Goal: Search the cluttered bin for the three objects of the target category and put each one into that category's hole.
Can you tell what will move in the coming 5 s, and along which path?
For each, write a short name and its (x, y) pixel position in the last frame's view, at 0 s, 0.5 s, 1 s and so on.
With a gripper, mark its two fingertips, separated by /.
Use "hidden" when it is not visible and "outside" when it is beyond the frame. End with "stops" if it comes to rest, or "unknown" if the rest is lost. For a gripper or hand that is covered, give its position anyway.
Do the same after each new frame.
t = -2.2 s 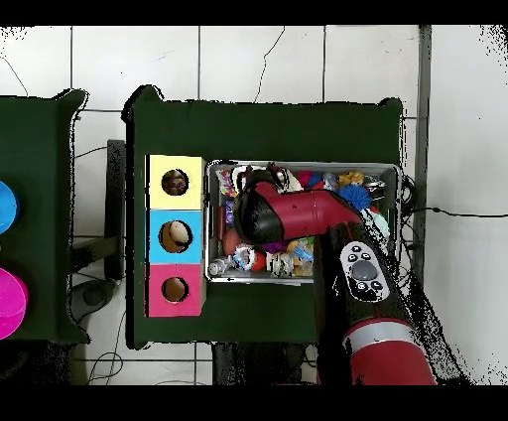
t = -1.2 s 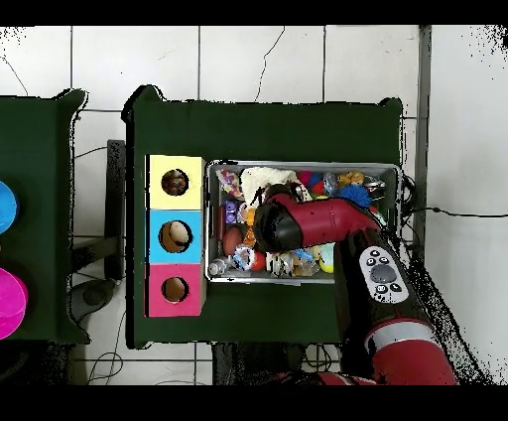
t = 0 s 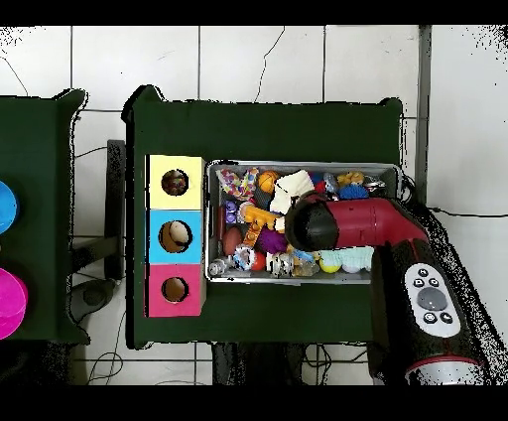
cream cloth: (295, 193) (284, 191) (281, 191) (281, 191) (281, 191) (281, 191) hidden (281, 191) stops
gripper: (308, 198)/(324, 196) (286, 201)/(302, 198) (260, 197)/(276, 193) (249, 199)/(265, 195) (237, 194)/(252, 190) (228, 188)/(243, 184) (231, 177)/(246, 172) (233, 170)/(248, 165) (233, 174)/(247, 169) (237, 181)/(250, 177) (242, 189)/(256, 184)

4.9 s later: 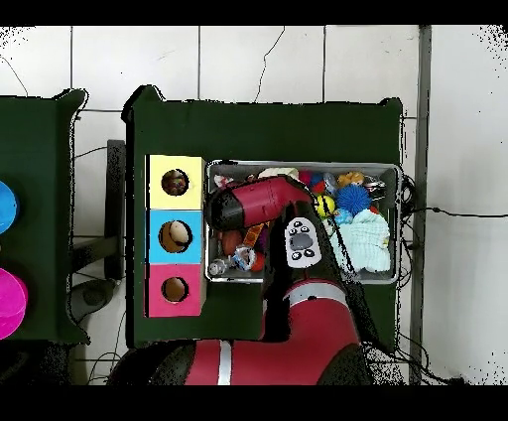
multicoloured patterned cloth: (235, 187) (234, 187) (236, 184) (237, 184) (234, 180) (234, 168) (231, 163) (223, 160) (201, 162) (178, 169) (167, 174)
gripper: (242, 188)/(255, 184) (243, 188)/(256, 184) (249, 186)/(255, 185) (255, 186)/(255, 186) (253, 177)/(253, 177) (256, 168)/(256, 168) (258, 164)/(258, 164) (253, 162)/(253, 162) (230, 163)/(230, 163) (210, 167)/(210, 167) (209, 177)/(209, 177)

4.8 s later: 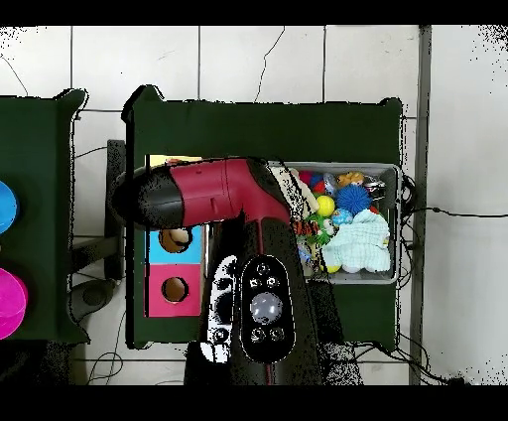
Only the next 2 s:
gripper: (207, 172)/(207, 172) (213, 184)/(213, 184) (211, 193)/(211, 193) (204, 186)/(204, 186) (200, 170)/(200, 170)

